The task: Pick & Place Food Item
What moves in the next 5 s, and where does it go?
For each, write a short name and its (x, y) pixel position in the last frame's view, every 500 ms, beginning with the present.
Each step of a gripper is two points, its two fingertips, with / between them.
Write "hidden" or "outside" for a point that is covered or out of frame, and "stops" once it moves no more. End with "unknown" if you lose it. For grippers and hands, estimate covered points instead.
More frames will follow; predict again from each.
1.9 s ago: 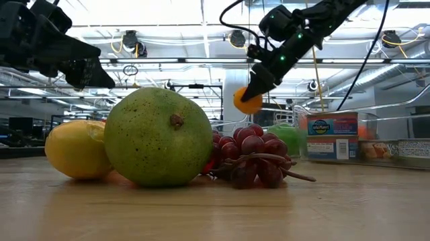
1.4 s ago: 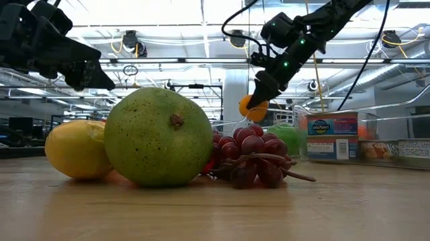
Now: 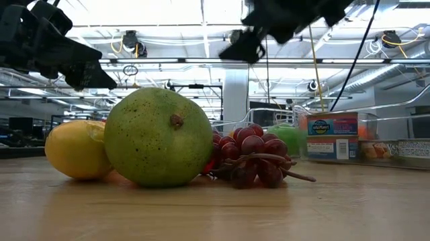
bunch of red grapes: (249, 157) (245, 155) (242, 153) (240, 126) (238, 81) (245, 64) (252, 104) (245, 140) stops
robot's left gripper: (116, 70)/(100, 55) (117, 69)/(104, 52) (117, 70)/(104, 51) (117, 69)/(104, 52) (117, 69)/(104, 52) (117, 69)/(104, 52) (117, 69)/(104, 52) (117, 66)/(105, 44) (118, 60)/(105, 37) stops
robot's right gripper: (242, 24)/(223, 56) (275, 92)/(238, 110) (269, 173)/(241, 144) (251, 161)/(244, 152) (246, 78)/(245, 78) (253, 45)/(253, 45) (261, 85)/(264, 85) (253, 80)/(260, 87) outside/(223, 23) (162, 71)/(164, 81) (133, 110)/(137, 114)

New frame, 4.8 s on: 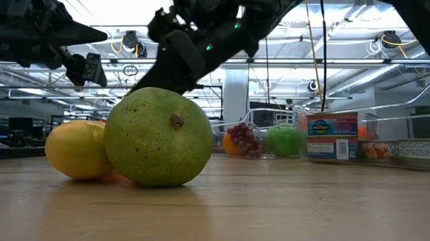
red bell pepper: (131, 144) hidden hidden (166, 82) (241, 84) (260, 123) (260, 136) stops
robot's right gripper: (140, 97)/(144, 105) (141, 134)/(145, 135) (142, 134)/(144, 135) (181, 79)/(183, 82) (245, 82)/(252, 83) (263, 105)/(274, 105) (258, 99)/(269, 100) (242, 39)/(245, 51) outside outside outside

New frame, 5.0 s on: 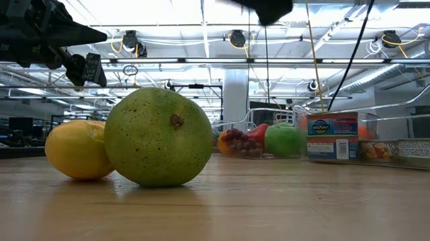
green pear: (159, 137) (159, 137) (155, 137) (148, 136) (175, 97) (234, 57) (254, 100) (255, 126) stops
yellow mango: (82, 149) (82, 149) (77, 149) (69, 149) stops
robot's left gripper: (118, 59)/(105, 36) (118, 59)/(105, 36) (118, 59)/(105, 36) (118, 59)/(105, 36) (118, 59)/(105, 36) (118, 59)/(105, 36) (118, 59)/(105, 36) (118, 59)/(105, 36) (118, 58)/(105, 34) (119, 45)/(86, 28) (99, 114)/outside
robot's right gripper: outside (197, 85)/(186, 90) (181, 113)/(173, 115) (175, 138)/(172, 133) (203, 86)/(195, 92) (242, 47)/(246, 50) (260, 98)/(267, 102) (251, 84)/(256, 94) (260, 26)/(250, 41) (279, 10)/(259, 26) (273, 22)/(256, 36)

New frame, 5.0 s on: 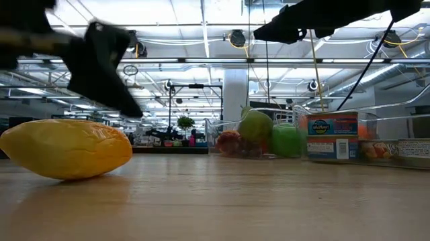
yellow mango: (67, 149) (124, 148) (155, 148) (186, 147) (208, 148) (208, 147) (208, 143) (221, 94) hidden hidden hidden
robot's left gripper: (99, 114)/outside (169, 105)/(144, 139) (147, 66)/(139, 72) (99, 143)/(82, 162) (178, 118)/(174, 136) (184, 61)/(190, 55) (185, 56)/(192, 43) (185, 56)/(192, 43) (187, 54)/(195, 38) (186, 55)/(196, 36) (139, 11)/outside
robot's right gripper: (273, 22)/(256, 36) (273, 20)/(256, 36) (276, 33)/(259, 48) (273, 31)/(257, 46) (270, 46)/(255, 57) (229, 109)/(219, 107) (230, 168)/(219, 159) (230, 90)/(225, 90) (254, 93)/(257, 93) (256, 103)/(265, 101) (288, 49)/(291, 54)

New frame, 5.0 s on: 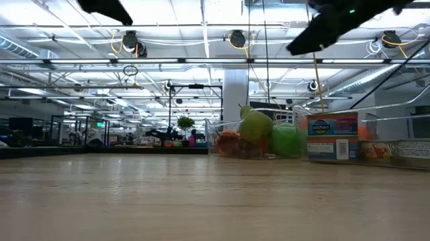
robot's left gripper: (139, 11)/outside (114, 38)/(99, 14) (108, 43)/(86, 20) (104, 60)/(83, 39) (102, 60)/(77, 42) (103, 56)/(78, 36) stops
robot's right gripper: (288, 49)/(291, 54) (328, 26)/(320, 45) (342, 25)/(328, 50) (358, 22)/(332, 49) (368, 47)/(333, 68) (371, 61)/(335, 75) (368, 50)/(333, 63) stops

